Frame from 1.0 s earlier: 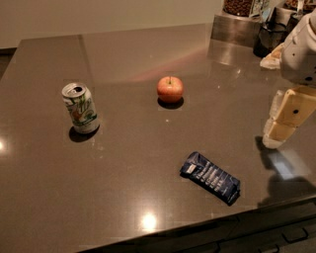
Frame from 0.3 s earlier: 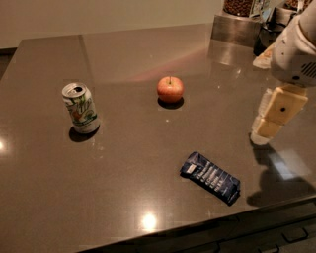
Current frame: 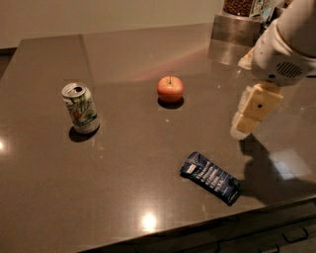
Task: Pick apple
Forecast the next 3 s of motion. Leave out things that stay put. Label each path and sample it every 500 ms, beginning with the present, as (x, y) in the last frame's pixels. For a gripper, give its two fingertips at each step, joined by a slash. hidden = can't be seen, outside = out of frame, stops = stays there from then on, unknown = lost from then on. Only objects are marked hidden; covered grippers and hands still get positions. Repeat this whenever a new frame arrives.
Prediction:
robot gripper: (237, 135)/(240, 64) (204, 126)/(217, 66) (179, 120)/(197, 68) (163, 117)/(183, 71) (156, 115)/(174, 77) (158, 108)/(174, 82) (161, 100)/(172, 83)

